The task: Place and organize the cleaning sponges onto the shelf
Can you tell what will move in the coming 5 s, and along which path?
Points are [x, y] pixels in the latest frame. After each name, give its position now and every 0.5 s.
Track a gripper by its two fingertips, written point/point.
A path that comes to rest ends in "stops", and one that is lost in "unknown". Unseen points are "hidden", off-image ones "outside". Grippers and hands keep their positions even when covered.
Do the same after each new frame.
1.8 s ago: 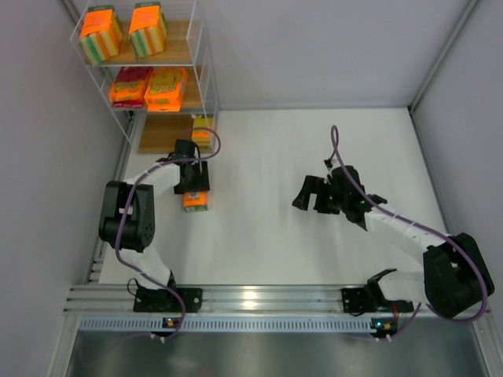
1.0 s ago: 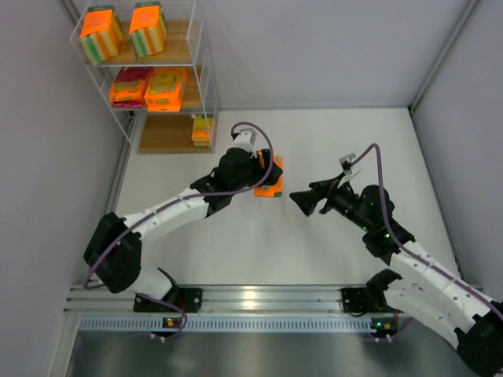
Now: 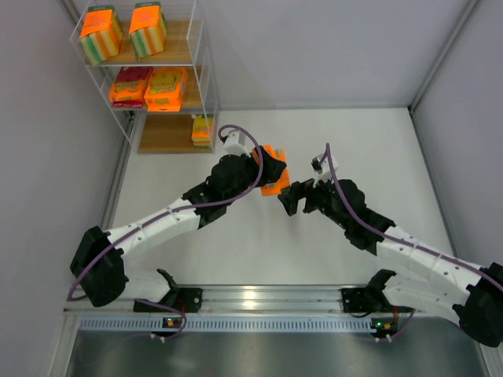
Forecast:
orange and green sponge pack: [272, 170] [272, 174] [271, 178] [281, 182] [277, 178] [273, 169] [263, 178] [255, 186] [252, 189] [254, 186] [222, 178]
robot's left gripper: [267, 168]/[285, 164] [269, 172]/[287, 169] [267, 176]/[284, 173] [259, 181]/[283, 179] [217, 171]/[236, 155] [221, 176]/[238, 159] [222, 178]/[239, 163] [228, 183]/[241, 170] [230, 188]/[247, 172] [238, 186]/[248, 178] [211, 176]/[218, 167]
robot's right gripper: [279, 194]/[301, 184] [272, 195]/[294, 185] [273, 192]/[287, 183] [281, 196]/[289, 189] [283, 193]/[291, 185] [278, 182]/[287, 175] [271, 189]/[280, 181] [263, 199]/[270, 191] [261, 198]/[268, 189] [259, 200]/[267, 189] [266, 190]/[295, 169]

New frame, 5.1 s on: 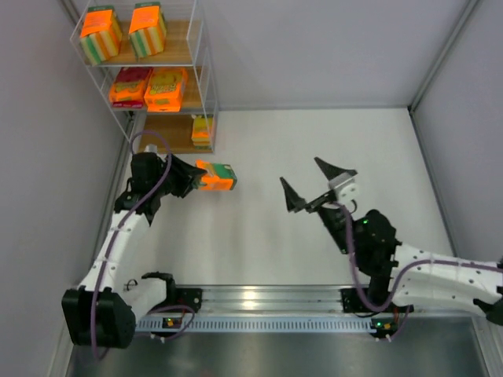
orange and green sponge pack: [215, 176] [164, 167] [162, 149] [166, 132] [174, 132] [182, 127] [182, 127] [181, 131] [181, 134] [182, 132] [180, 136]
robot's left gripper: [200, 181]/[205, 171] [156, 178]/[156, 169] [147, 161]/[146, 152] [170, 147]/[169, 139] [176, 141]/[175, 133] [182, 141]/[180, 133] [184, 139]/[180, 124] [179, 151]/[178, 130] [177, 158]/[177, 149] [175, 145]/[174, 139] [178, 143]/[178, 136]
robot's right gripper: [281, 177]/[313, 159] [282, 185]/[307, 177] [280, 185]/[301, 183] [285, 183]/[305, 182] [286, 182]/[306, 182] [286, 182]/[306, 182] [286, 182]/[306, 183] [285, 183]/[304, 184] [287, 184]/[306, 184] [286, 187]/[305, 188] [285, 189]/[305, 191]

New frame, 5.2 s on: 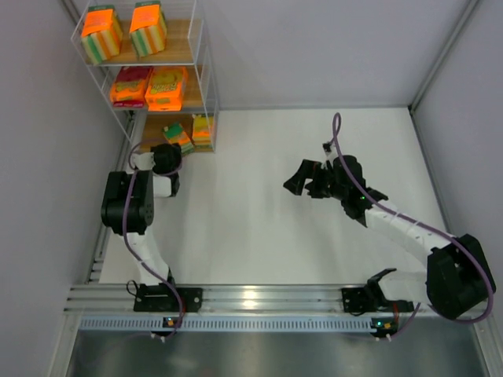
orange and green sponge pack: [178, 139] [176, 142] [175, 143] [177, 139] [181, 133] [186, 129] stops
robot's left gripper: [176, 153]/[175, 144] [149, 150]/[151, 137] [162, 157]/[163, 151] [163, 151]/[163, 145] [173, 143]/[173, 138] [173, 132]/[173, 127] [176, 128]/[176, 122] [163, 139]/[164, 129] [154, 149]/[159, 136] [139, 159]/[163, 150] [167, 187]/[192, 186]
robot's right gripper: [285, 184]/[304, 185] [294, 169]/[315, 168] [295, 183]/[316, 184] [287, 182]/[308, 183] [287, 184]/[308, 184] [290, 190]/[310, 191] [288, 191]/[309, 192] [287, 191]/[307, 192] [293, 183]/[315, 182] [325, 164]/[352, 160] [333, 191]/[358, 189]

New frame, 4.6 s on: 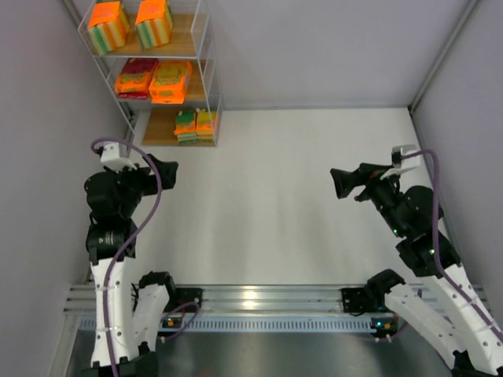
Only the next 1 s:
robot's left gripper: [151, 168]/[176, 163] [170, 195]/[195, 193] [165, 198]/[191, 194]
robot's right gripper: [332, 168]/[360, 164] [331, 193]/[355, 190] [332, 184]/[357, 181]

